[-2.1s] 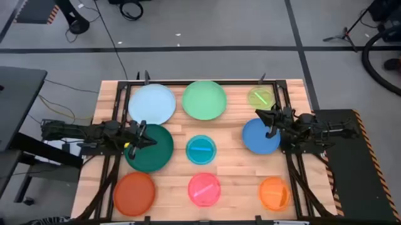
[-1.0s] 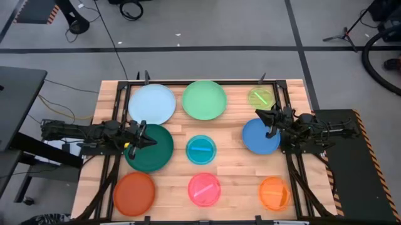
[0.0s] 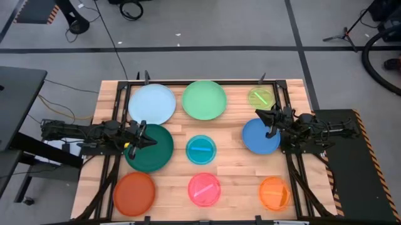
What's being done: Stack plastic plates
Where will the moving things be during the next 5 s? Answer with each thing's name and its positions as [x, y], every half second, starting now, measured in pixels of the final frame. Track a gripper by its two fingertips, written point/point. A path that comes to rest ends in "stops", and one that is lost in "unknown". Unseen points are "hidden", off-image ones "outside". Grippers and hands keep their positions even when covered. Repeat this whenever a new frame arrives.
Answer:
robot's left gripper: [157, 143]/[157, 143] [157, 143]/[157, 143] [157, 143]/[157, 143] [156, 136]/[155, 137] [158, 137]/[158, 137] [179, 144]/[179, 144] [180, 134]/[182, 143] [166, 163]/[171, 171] [159, 164]/[165, 171] [161, 163]/[167, 171] [160, 163]/[164, 168]
robot's right gripper: [256, 110]/[256, 110] [256, 110]/[256, 110] [256, 110]/[256, 110] [256, 110]/[256, 110] [256, 110]/[256, 110] [257, 109]/[257, 109] [247, 127]/[247, 125] [234, 126]/[235, 124] [233, 123]/[234, 121] [232, 131]/[232, 128] [232, 135]/[232, 133]

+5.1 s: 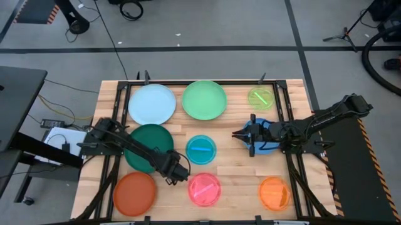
dark green plate: [148, 148] [148, 148] [153, 143] [157, 139] [162, 130] [162, 134] [159, 138] [158, 141] [160, 142] [164, 137] [181, 122]
robot's left gripper: [160, 165]/[164, 170] [159, 166]/[159, 167] [154, 167]/[154, 168] [146, 156]/[145, 157] [149, 143]/[149, 144] [146, 148]/[146, 148] [139, 154]/[139, 155] [138, 156]/[138, 157] [139, 156]/[138, 157] [144, 149]/[141, 156] [137, 115]/[139, 128]
robot's right gripper: [232, 135]/[232, 133] [229, 139]/[229, 137] [219, 151]/[219, 148] [210, 142]/[209, 137] [207, 133]/[202, 124] [195, 148]/[189, 140] [185, 151]/[179, 143] [186, 147]/[180, 141] [186, 143]/[186, 143] [187, 144]/[187, 143] [207, 127]/[207, 126]

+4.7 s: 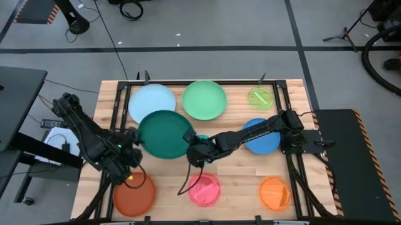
dark green plate: [166, 134] [191, 113] [205, 100] stops
terracotta red plate: [134, 194] [134, 194] [134, 194] [134, 194] [134, 194] [134, 194] [134, 194] [134, 190] [136, 189] [145, 189] [179, 153]
robot's left gripper: [143, 141]/[139, 151] [128, 101]/[133, 112] [122, 94]/[127, 103] [124, 94]/[129, 104] [136, 112]/[136, 125] [150, 153]/[149, 164] [130, 164]/[132, 175] [129, 165]/[130, 176] [131, 171]/[130, 178] [136, 175]/[136, 176] [169, 141]/[169, 141]
robot's right gripper: [192, 141]/[191, 141] [213, 118]/[213, 117] [218, 118]/[218, 117] [217, 113]/[216, 113] [223, 117]/[220, 111] [214, 141]/[214, 133] [211, 178]/[212, 168] [213, 181]/[215, 172] [210, 171]/[210, 162] [210, 168]/[210, 159] [216, 182]/[216, 173]

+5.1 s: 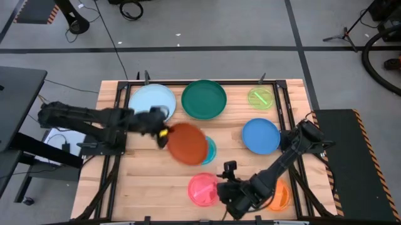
terracotta red plate: [187, 144] [212, 92] [204, 89] [204, 98] [204, 102] [204, 104] [204, 104] [204, 104] [204, 104] [204, 103] hidden
medium blue plate: [261, 136] [261, 136] [261, 136] [261, 136] [261, 136] [261, 136] [261, 136] [254, 127] [234, 116] [209, 106] [203, 103]
robot's left gripper: [174, 128]/[175, 129] [194, 84]/[195, 84] [187, 82]/[188, 82] [187, 95]/[188, 95] [188, 96]/[189, 97] [186, 93]/[193, 96] [189, 104]/[192, 113] [151, 151]/[150, 162] [136, 129]/[143, 136] [142, 130]/[148, 138] [144, 132]/[150, 139]
robot's right gripper: [219, 186]/[218, 176] [225, 193]/[225, 184] [245, 181]/[247, 173] [242, 176]/[245, 168] [248, 170]/[253, 163] [254, 159]/[258, 152] [250, 152]/[254, 146] [252, 150]/[252, 149] [218, 125]/[218, 125] [211, 120]/[210, 120] [209, 116]/[208, 113]

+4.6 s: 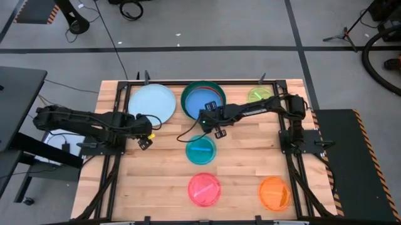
dark green plate: [203, 101] [203, 100] [203, 100] [203, 99] [205, 99] [206, 98] [206, 104] [204, 108] [202, 110] [200, 112] [193, 110]
medium blue plate: [204, 104] [203, 102] [202, 101] [202, 99] [203, 99] [204, 97] [204, 103] [202, 108] [200, 109] [199, 110] [192, 108]
robot's left gripper: [142, 131]/[148, 139] [145, 133]/[151, 140] [156, 141]/[161, 149] [155, 141]/[158, 150] [148, 120]/[154, 127] [172, 113]/[173, 124] [187, 118]/[188, 126] [193, 126]/[193, 133] [192, 123]/[192, 129] [190, 126]/[190, 131] [189, 128]/[189, 129]
robot's right gripper: [211, 121]/[211, 120] [209, 116]/[207, 112] [210, 114]/[209, 106] [224, 117]/[222, 110] [219, 115]/[218, 111] [217, 116]/[217, 115] [216, 122]/[215, 121] [215, 126]/[214, 125] [214, 128]/[213, 127] [213, 130]/[212, 129] [214, 128]/[212, 122]

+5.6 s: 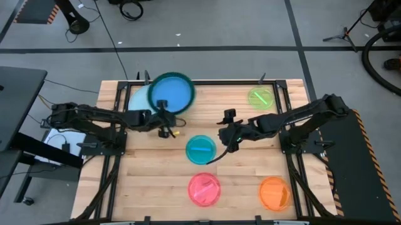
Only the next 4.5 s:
dark green plate: [171, 94] [151, 99] [154, 103] [154, 106] stops
light green plate: [172, 95] hidden hidden hidden [154, 108] stops
medium blue plate: [172, 94] [147, 94] [150, 99] [151, 102] stops
translucent pink plate: [204, 189] [204, 189] [204, 189] [204, 189] [204, 189] [204, 189] [204, 189] [204, 189] [204, 189] [204, 198]
robot's left gripper: [173, 113]/[173, 115] [162, 112]/[163, 114] [162, 120]/[164, 123] [161, 123]/[166, 130] [179, 147]/[184, 152] [182, 147]/[190, 150] [185, 146]/[193, 148] [188, 150]/[193, 151] [190, 152]/[194, 153] [192, 152]/[192, 152]
robot's right gripper: [218, 135]/[217, 124] [216, 134]/[215, 123] [217, 136]/[216, 125] [217, 144]/[218, 133] [220, 159]/[220, 149] [227, 172]/[226, 162] [231, 178]/[230, 168] [228, 171]/[227, 162] [231, 171]/[229, 161] [239, 162]/[238, 153]

